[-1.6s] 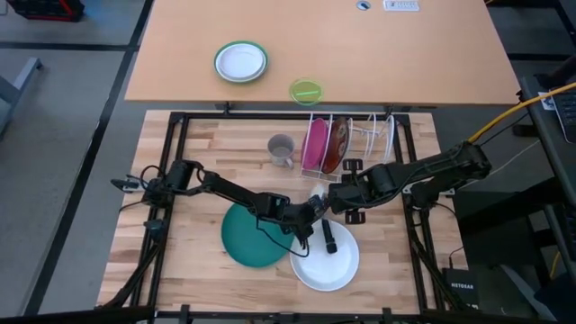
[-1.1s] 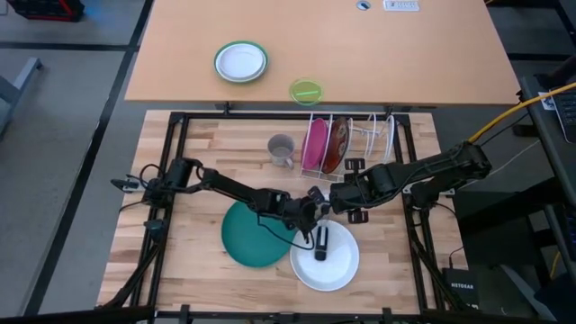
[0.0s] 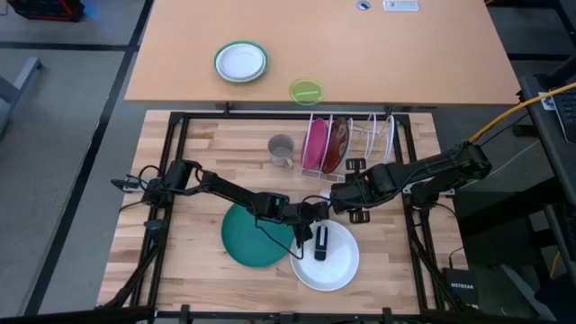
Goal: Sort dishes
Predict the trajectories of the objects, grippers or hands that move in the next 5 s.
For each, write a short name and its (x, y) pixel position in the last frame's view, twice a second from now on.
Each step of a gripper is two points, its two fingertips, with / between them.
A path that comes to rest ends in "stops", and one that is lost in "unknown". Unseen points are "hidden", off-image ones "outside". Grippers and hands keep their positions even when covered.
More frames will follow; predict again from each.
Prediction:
dish brush with black handle: (324, 225) (324, 224) (324, 224) (326, 223) (328, 222) (330, 222) (330, 223) (329, 222) (323, 219) (301, 198) (265, 160)
teal plate: (258, 231) (260, 226) (261, 222) stops
robot's left gripper: (327, 212)/(319, 213) (328, 218)/(320, 217) (329, 218)/(322, 217) (332, 217)/(325, 216) (329, 206)/(322, 207) (289, 189)/(284, 196) (271, 195)/(269, 205) (271, 196)/(268, 206) (271, 196)/(268, 206) (246, 182)/(246, 193) (218, 164)/(223, 175)
robot's right gripper: (347, 194)/(347, 186) (347, 193)/(347, 185) (347, 192)/(346, 184) (348, 198)/(347, 190) (349, 215)/(345, 209) (340, 224)/(334, 220) (335, 221)/(328, 218) (333, 220)/(326, 218) (326, 219)/(322, 217) (305, 200)/(301, 197) (261, 149)/(260, 145)

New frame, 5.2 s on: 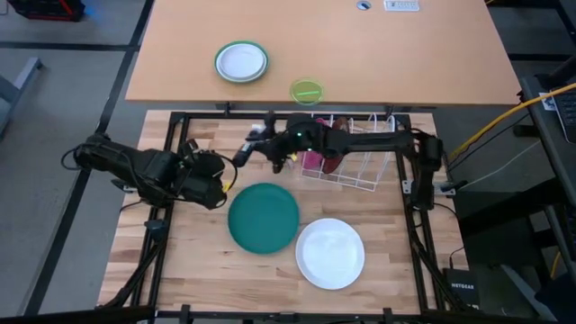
dish brush with black handle: (250, 145) (225, 167) stops
robot's left gripper: (216, 159)/(222, 170) (218, 159)/(223, 170) (218, 158)/(223, 169) (218, 158)/(223, 169) (218, 158)/(223, 170) (218, 158)/(223, 170) (219, 158)/(223, 170) (226, 161)/(230, 173) (249, 184)/(250, 196) (277, 235)/(271, 244) (295, 249)/(288, 255)
robot's right gripper: (248, 147)/(247, 142) (229, 159)/(228, 155) (233, 166)/(232, 162) (233, 164)/(231, 157) (237, 169)/(235, 162) (279, 205)/(275, 198) (340, 229)/(338, 220) (367, 210)/(368, 202) (356, 231)/(358, 224) (359, 232)/(361, 226) (358, 235)/(361, 229)

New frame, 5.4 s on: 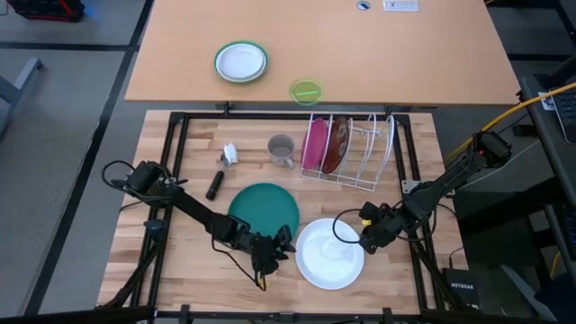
white plate: (329, 254) (328, 255) (324, 258) (321, 263) (319, 266) (318, 265) (313, 260) (309, 255) (307, 251) (304, 237) (319, 189)
teal plate: (264, 219) (264, 217) (265, 209) (264, 201) (259, 200) stops
robot's left gripper: (296, 251)/(289, 257) (297, 248)/(290, 254) (299, 253)/(293, 258) (300, 253)/(293, 258) (302, 250)/(295, 255) (301, 251)/(295, 255) (296, 250)/(291, 253) (284, 239)/(281, 240) (271, 241)/(268, 242) (260, 241)/(260, 242) (253, 223)/(256, 228)
robot's right gripper: (360, 236)/(363, 231) (355, 242)/(358, 236) (347, 249)/(351, 243) (340, 255)/(343, 251) (332, 256)/(334, 252) (332, 255)/(333, 253) (329, 255)/(330, 254) (325, 246)/(326, 244) (325, 244)/(326, 242) (318, 233)/(319, 230) (338, 184)/(340, 180)

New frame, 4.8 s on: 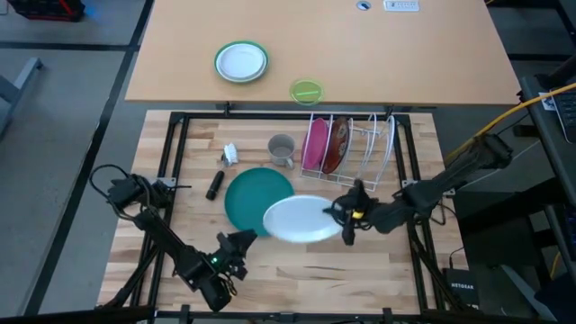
white plate: (303, 219) (343, 144) (348, 135) (353, 125) (357, 121) (357, 134) (357, 148) (356, 158) stops
white wire dish rack: (347, 153) (347, 153) (349, 154) (351, 155) (352, 157) (349, 161) (346, 166) stops
pink plate: (315, 144) (315, 144) (317, 146) (319, 148) (320, 151) (315, 157) (311, 164) stops
brown patterned plate: (336, 145) (336, 145) (338, 146) (340, 148) (341, 150) (337, 154) (333, 158) stops
robot's left gripper: (255, 231)/(257, 235) (254, 212)/(258, 218) (257, 195)/(261, 201) (256, 184)/(261, 190) stops
robot's right gripper: (323, 209)/(324, 205) (365, 142)/(367, 139) (378, 106)/(381, 104) (377, 109)/(380, 107) (363, 115)/(366, 113) (353, 131)/(355, 130) (353, 145)/(356, 144) (350, 149)/(358, 144) (350, 153)/(357, 146) (344, 144)/(351, 137) (340, 133)/(347, 125)

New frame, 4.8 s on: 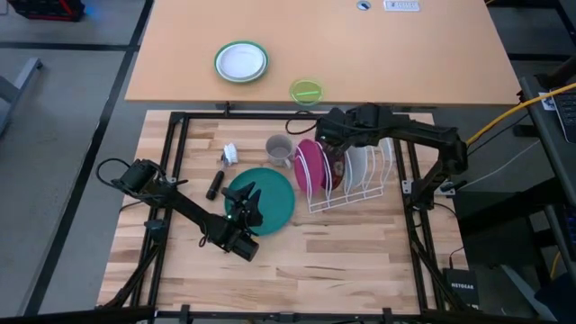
teal plate: (259, 202) (257, 206) (253, 214) (251, 219) (251, 219) (251, 217) (252, 215) (252, 211) (250, 204) stops
robot's left gripper: (256, 182)/(260, 189) (256, 192)/(258, 200) (258, 207)/(259, 216) (255, 242)/(254, 253) (248, 248)/(249, 259) (249, 240)/(250, 250) (256, 240)/(257, 241) (263, 240)/(263, 240) (264, 234)/(264, 234) stops
robot's right gripper: (342, 135)/(349, 127) (333, 150)/(338, 141) (325, 182)/(328, 171) (319, 218)/(320, 206) (306, 251)/(306, 240) (300, 258)/(302, 246) (291, 243)/(295, 232) (285, 217)/(292, 209) (273, 205)/(281, 200) (273, 204)/(282, 200) (268, 201)/(275, 198)

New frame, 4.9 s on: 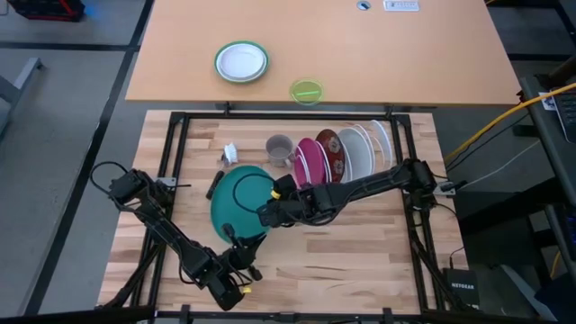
teal plate: (247, 205) (252, 199) (263, 191) (299, 153) (343, 110) (363, 92) (380, 88) (372, 95) (365, 102) (361, 107) (368, 105)
white wire dish rack: (345, 168) (345, 168) (345, 168) (345, 168) (345, 168) (345, 168) (345, 168) (345, 168) (347, 173) (350, 177) (351, 179)
pink plate: (309, 165) (309, 165) (309, 165) (309, 165) (309, 165) (309, 165) (309, 165) (309, 165) (312, 171) (315, 178) (317, 181)
brown patterned plate: (329, 159) (329, 159) (329, 159) (329, 159) (329, 159) (329, 159) (329, 159) (329, 159) (333, 165) (336, 171) (337, 173)
robot's left gripper: (267, 233)/(267, 233) (269, 227)/(270, 229) (266, 235)/(270, 244) (262, 243)/(266, 252) (267, 218)/(272, 226) (267, 186)/(272, 193) (263, 163)/(269, 169) (260, 151)/(266, 156) (258, 145)/(264, 150) (274, 155)/(277, 162) (283, 154)/(286, 161)
robot's right gripper: (268, 203)/(276, 199) (272, 190)/(272, 190) (287, 174)/(287, 174) (328, 140)/(328, 140) (382, 102)/(382, 102) (398, 83)/(399, 83) (413, 75)/(413, 74) (403, 78)/(403, 78) (384, 86)/(384, 86) (379, 87)/(379, 87) (390, 89)/(390, 89)

